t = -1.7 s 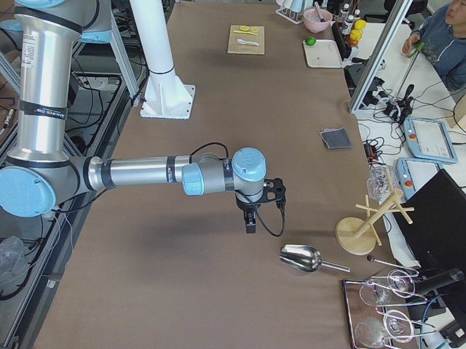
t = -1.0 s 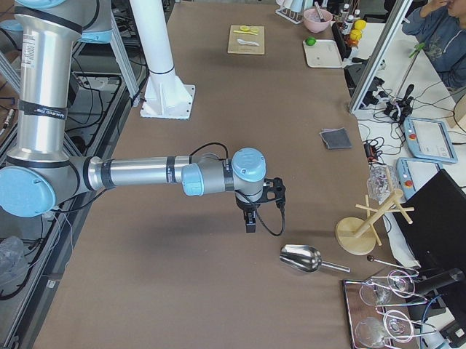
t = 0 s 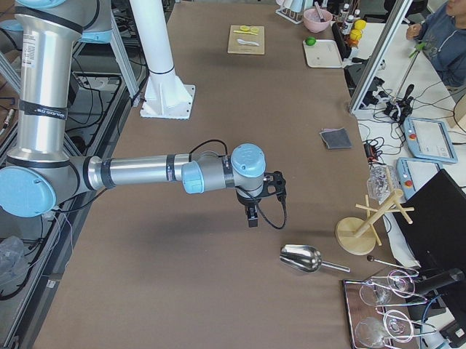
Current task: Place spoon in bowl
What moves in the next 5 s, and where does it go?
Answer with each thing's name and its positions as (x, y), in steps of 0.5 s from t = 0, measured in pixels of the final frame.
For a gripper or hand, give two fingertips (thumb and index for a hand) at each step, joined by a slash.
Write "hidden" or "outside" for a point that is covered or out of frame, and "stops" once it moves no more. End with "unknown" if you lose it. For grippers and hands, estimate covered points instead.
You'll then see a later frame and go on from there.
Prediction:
light green bowl: hidden hidden hidden hidden hidden (250, 167) (250, 167) (250, 167) (251, 155) (252, 140) (253, 125)
seated person's hand: (416, 33)/(410, 35) (411, 42)/(405, 44) (408, 47)/(402, 51) (411, 46)/(404, 52) (414, 46)/(406, 53) stops
robot's left gripper: outside outside outside/(258, 0) outside/(258, 1) outside/(258, 1) outside/(259, 3) outside/(259, 3) outside/(259, 3) outside/(259, 4) (260, 6)/(259, 11) (257, 19)/(256, 25)
robot's right gripper: (248, 197)/(252, 221) (247, 196)/(252, 220) (247, 195)/(251, 219) (249, 188)/(252, 211) (253, 172)/(253, 191) (252, 164)/(251, 182) (254, 165)/(252, 181) (252, 168)/(251, 182) (251, 172)/(250, 179) (252, 163)/(251, 164) (251, 136)/(251, 136)

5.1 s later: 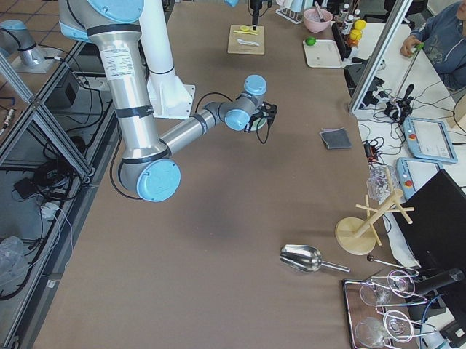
light green bowl: (253, 120) (246, 109) (242, 105) (240, 102) (237, 102) (235, 105) stops
white spoon: (248, 42) (248, 42) (248, 42) (248, 42) (248, 42) (249, 42) (249, 51) (246, 68) (242, 86) (238, 96) (242, 102)
robot's left gripper: (256, 23)/(255, 29) (254, 34)/(252, 39) (255, 39)/(252, 44) (254, 42)/(252, 46) (253, 44)/(253, 45) (254, 44)/(254, 45) (260, 51)/(260, 52) (254, 71)/(254, 71) (251, 88)/(251, 89) (247, 95)/(248, 97) (249, 89)/(249, 96)
robot's right gripper: (249, 129)/(249, 129) (240, 116)/(240, 116) (236, 111)/(235, 112) (235, 107)/(235, 108) (234, 106)/(233, 109) (236, 99)/(233, 111) (246, 96)/(241, 112) (251, 117)/(248, 134) (250, 137)/(249, 155) (247, 146)/(247, 164) (247, 147)/(247, 165)

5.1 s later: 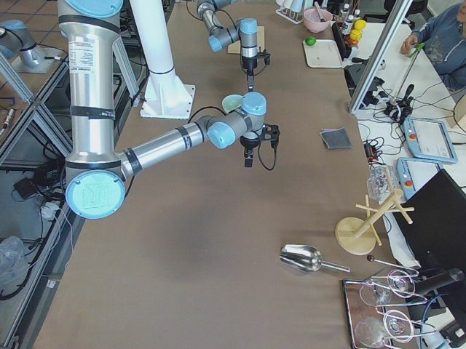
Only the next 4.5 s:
seated person's hand: (411, 46)/(405, 52) (431, 29)/(429, 30) (451, 13)/(454, 9) (455, 9)/(459, 3) (454, 9)/(458, 3) (442, 23)/(441, 22) (427, 40)/(420, 45) (421, 48)/(412, 54) stops
robot's left gripper: (251, 84)/(251, 91) (264, 53)/(261, 62) (269, 20)/(264, 28) (262, 2)/(257, 8) outside/(250, 4) outside/(251, 0) stops
robot's right gripper: (248, 148)/(247, 166) (249, 153)/(249, 171) (252, 160)/(253, 178) (254, 168)/(255, 187) (254, 179)/(254, 200) (247, 192)/(248, 214) (242, 201)/(243, 224) stops

